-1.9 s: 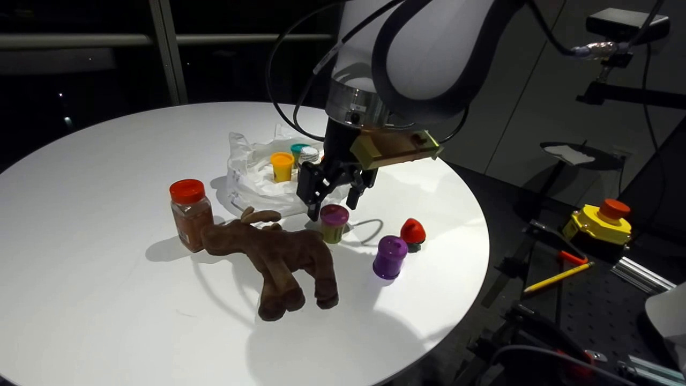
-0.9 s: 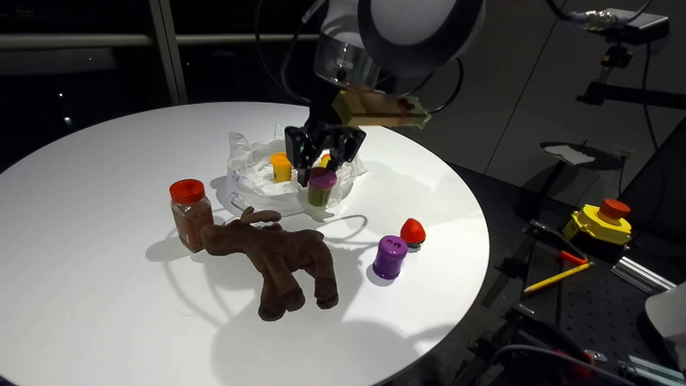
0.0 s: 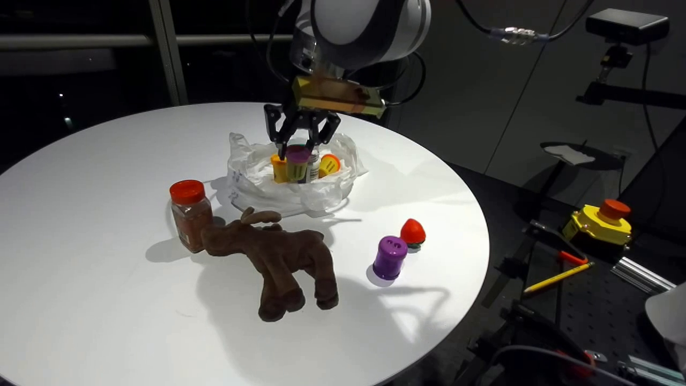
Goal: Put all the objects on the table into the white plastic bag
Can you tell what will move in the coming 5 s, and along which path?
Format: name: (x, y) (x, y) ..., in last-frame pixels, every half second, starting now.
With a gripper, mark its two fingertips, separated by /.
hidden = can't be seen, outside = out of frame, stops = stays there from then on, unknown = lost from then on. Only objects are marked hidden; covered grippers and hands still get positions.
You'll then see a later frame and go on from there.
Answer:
yellow tub with purple lid: (298, 165) (292, 171) (285, 178) stops
gripper: (303, 158)/(283, 159) (294, 174)/(274, 174) (295, 157)/(253, 156) (347, 166)/(300, 170) (399, 205)/(351, 217) (427, 228)/(380, 245) (426, 228)/(382, 242) (422, 239)/(381, 256) (412, 248)/(374, 268) (411, 243)/(374, 263) (411, 239)/(369, 256)

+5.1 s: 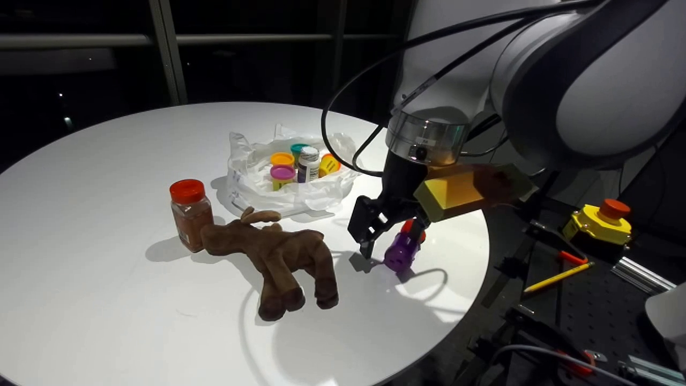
purple plastic shaker: (402, 253) (402, 253) (402, 253) (402, 253) (389, 236) (365, 204) (343, 174) (332, 156) (330, 133) (333, 119) (328, 131)
gripper: (410, 240)/(367, 256) (412, 241)/(358, 239) (434, 247)/(381, 237) (437, 254)/(384, 242) (413, 253)/(388, 247) (401, 243)/(378, 238) (349, 168)/(326, 162) (331, 142)/(311, 136) (337, 142)/(320, 135) (341, 118)/(324, 111) (337, 135)/(321, 129)

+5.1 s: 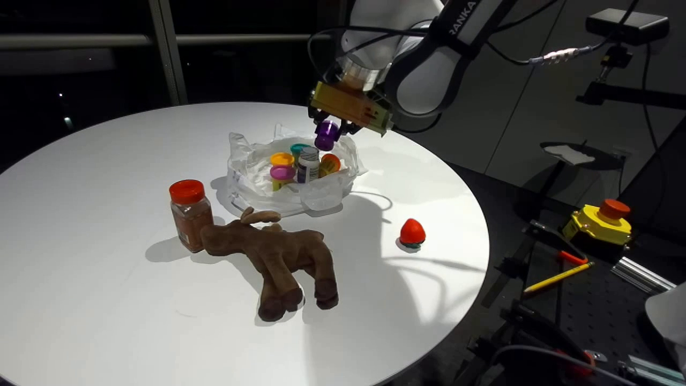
purple plastic shaker: (326, 135) (314, 149) (309, 160) stops
red toy strawberry: (413, 233) (413, 233) (413, 233) (413, 233) (413, 233) (413, 233) (415, 233) (417, 234) (418, 236) (409, 226) (370, 174)
gripper: (333, 138)/(318, 132) (319, 155)/(303, 149) (325, 140)/(291, 126) (345, 128)/(307, 112) (412, 172)/(366, 167) (453, 213)/(402, 216) (457, 218)/(411, 227) (440, 227)/(401, 238) (428, 233)/(400, 242) (421, 237)/(404, 242) (373, 177)/(354, 177)

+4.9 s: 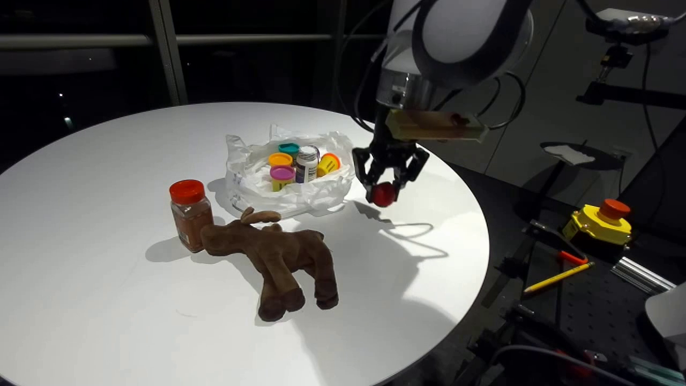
red toy strawberry: (383, 194) (336, 119) (331, 125) (329, 138) (329, 145) (328, 150) stops
gripper: (392, 202)/(373, 203) (341, 123)/(323, 120) (336, 130)/(320, 127) (335, 144)/(320, 141) (332, 132)/(301, 124) (285, 92)/(237, 78) (257, 141)/(201, 145) (222, 161)/(165, 174) (211, 162)/(149, 178) (220, 177)/(159, 193) (225, 191)/(166, 209)

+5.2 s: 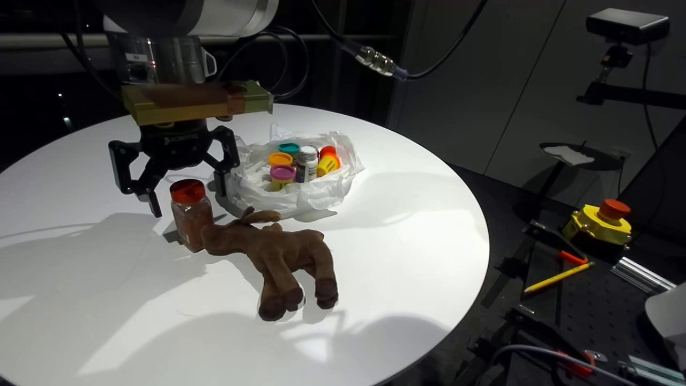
spice jar with red lid: (192, 216) (200, 182) (207, 149) (219, 120) (245, 117) (256, 129) (254, 142) (251, 152) (251, 158) stops
gripper: (220, 194)/(162, 213) (202, 208)/(173, 218) (203, 177)/(174, 184) (233, 110)/(208, 113) (259, 112)/(238, 115) (270, 125)/(249, 128) (265, 137)/(244, 140) (262, 147)/(241, 150) (265, 150)/(238, 155) (257, 124)/(209, 130) (268, 147)/(209, 164)

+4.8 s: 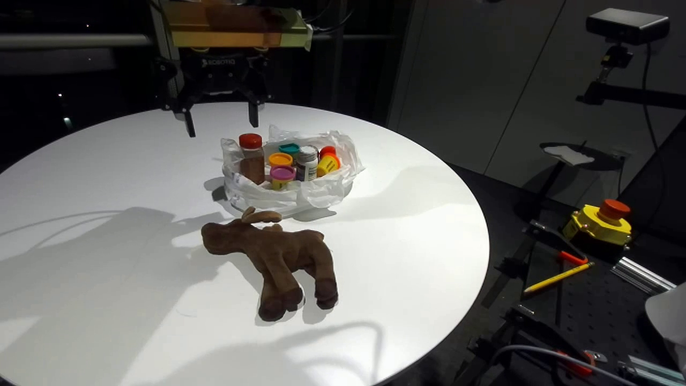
brown plush moose: (277, 258) (277, 258) (277, 258) (277, 258) (277, 258) (278, 256) (278, 222) (291, 171) (302, 132) (310, 116) (302, 106)
gripper: (252, 124)/(195, 134) (310, 191)/(259, 219) (321, 224)/(278, 256) (306, 224)/(264, 258) (304, 228)/(265, 261) (297, 239)/(271, 262) (285, 221)/(280, 225) (296, 157)/(290, 162) (313, 124)/(310, 128) (317, 106)/(314, 109) (310, 101)/(307, 104)

